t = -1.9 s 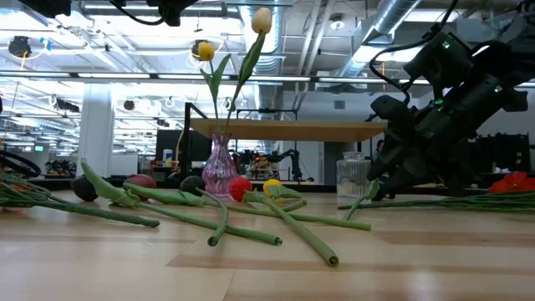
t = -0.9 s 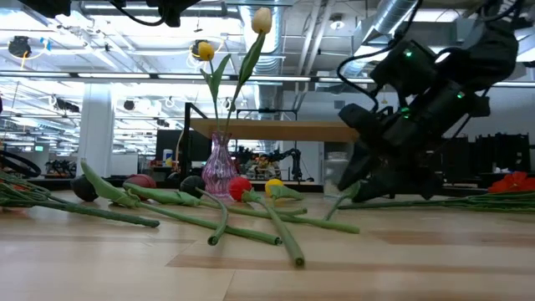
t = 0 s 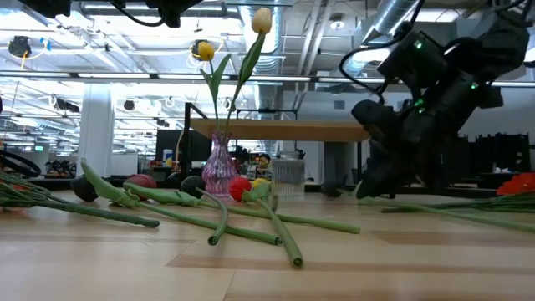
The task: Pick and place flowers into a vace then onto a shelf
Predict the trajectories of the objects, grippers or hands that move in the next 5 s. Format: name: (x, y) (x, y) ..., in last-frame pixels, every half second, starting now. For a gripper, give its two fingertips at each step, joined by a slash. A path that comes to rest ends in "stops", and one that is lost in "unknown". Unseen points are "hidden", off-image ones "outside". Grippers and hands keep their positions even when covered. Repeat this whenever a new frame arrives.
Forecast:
black tulip: (414, 207) (410, 165) (388, 89) (370, 60) (361, 54) (378, 72) (364, 83) (356, 87) (322, 74) (278, 47) hidden
robot's right gripper: (359, 196)/(359, 196) (352, 131)/(352, 131) (366, 35)/(366, 35) outside outside outside outside outside outside outside (360, 3)/(356, 11)

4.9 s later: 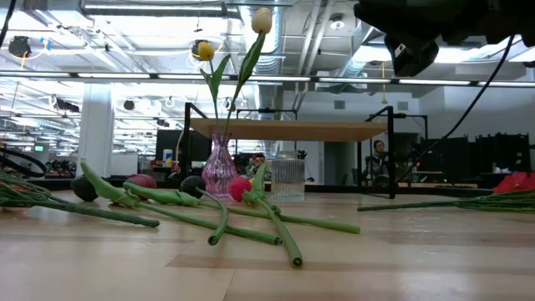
black tulip: hidden (206, 42) (205, 46) (207, 54) (211, 65) (211, 69) (209, 75) (205, 83) stops
robot's left gripper: outside outside outside outside outside outside (201, 8)/outside (182, 29)/(189, 15) (170, 48)/(177, 37) (153, 20)/(159, 6) (134, 22)/(139, 6)
robot's right gripper: (360, 3)/(356, 11) (362, 2)/(358, 10) (357, 7)/(353, 15) (357, 9)/(354, 16) (358, 10)/(354, 17) (358, 10)/(354, 17) (358, 10)/(354, 17) (358, 10)/(354, 17) (359, 17)/(355, 24) (359, 20)/(355, 27) (356, 47)/(353, 54)

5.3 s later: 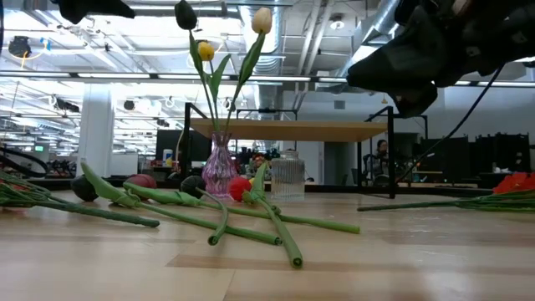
robot's left gripper: (136, 15)/outside outside outside outside outside outside outside outside stops
robot's right gripper: (350, 75)/(348, 80) (314, 93)/(315, 98) (281, 147)/(285, 149) (266, 156)/(270, 158) (268, 156)/(272, 157) (266, 158)/(270, 160) (264, 159)/(268, 161) (266, 187)/(270, 188) (254, 177)/(258, 178) (232, 187)/(237, 189) (232, 202)/(235, 202)

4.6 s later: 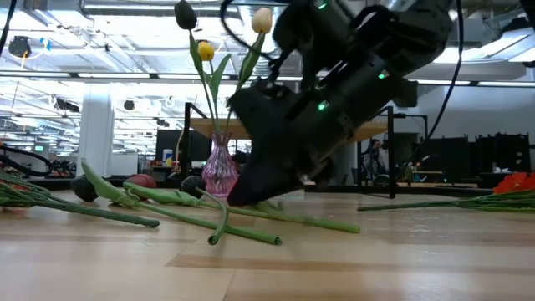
bright red tulip: (265, 205) (263, 205) (262, 206) (264, 210) (266, 211) (266, 210) (266, 210) (262, 209) (259, 207) (267, 203) (288, 203)
yellow tulip: (264, 191) (264, 191) (264, 191) (264, 191) (264, 191) (264, 191) (264, 191) (264, 191) (264, 191) (266, 193) (302, 198)
robot's right gripper: (232, 199)/(236, 200) (233, 202)/(234, 202) (229, 199)/(233, 200) (213, 177)/(224, 180) (236, 191)/(246, 191) (238, 189)/(249, 189) (247, 187)/(257, 187) (246, 190)/(257, 190) (244, 190)/(254, 190) (241, 208)/(253, 207) (246, 209)/(247, 209)

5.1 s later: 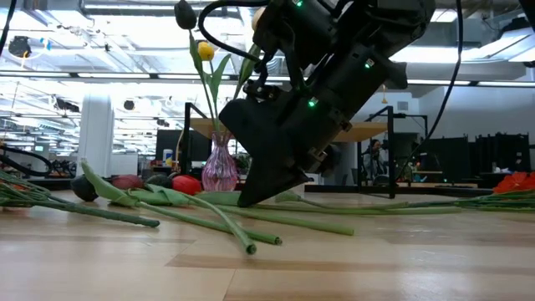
bright red tulip: (293, 203) (306, 150) (319, 96) (337, 51) (373, 39) (408, 30) (441, 29) (472, 13) (338, 27) (280, 34) (266, 35)
robot's right gripper: (246, 209)/(248, 209) (248, 191)/(248, 191) (251, 110)/(251, 110) (272, 32)/(272, 32) (283, 12)/(283, 12) outside outside outside outside outside outside

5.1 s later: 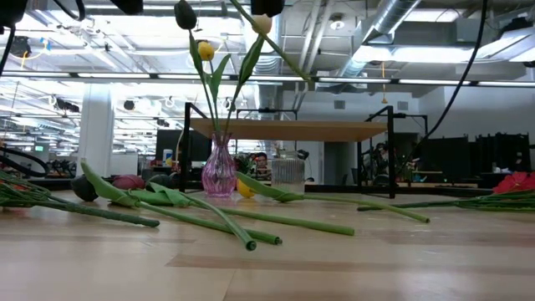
bright red tulip: (265, 35) (262, 37) (261, 38) hidden hidden (224, 29) (245, 45) (208, 44) (221, 54) (222, 63) (219, 65)
robot's left gripper: outside outside outside outside outside outside outside outside outside (229, 1)/(229, 1) (229, 2)/(231, 0)
robot's right gripper: outside outside outside outside outside outside outside (308, 15)/(317, 24) stops

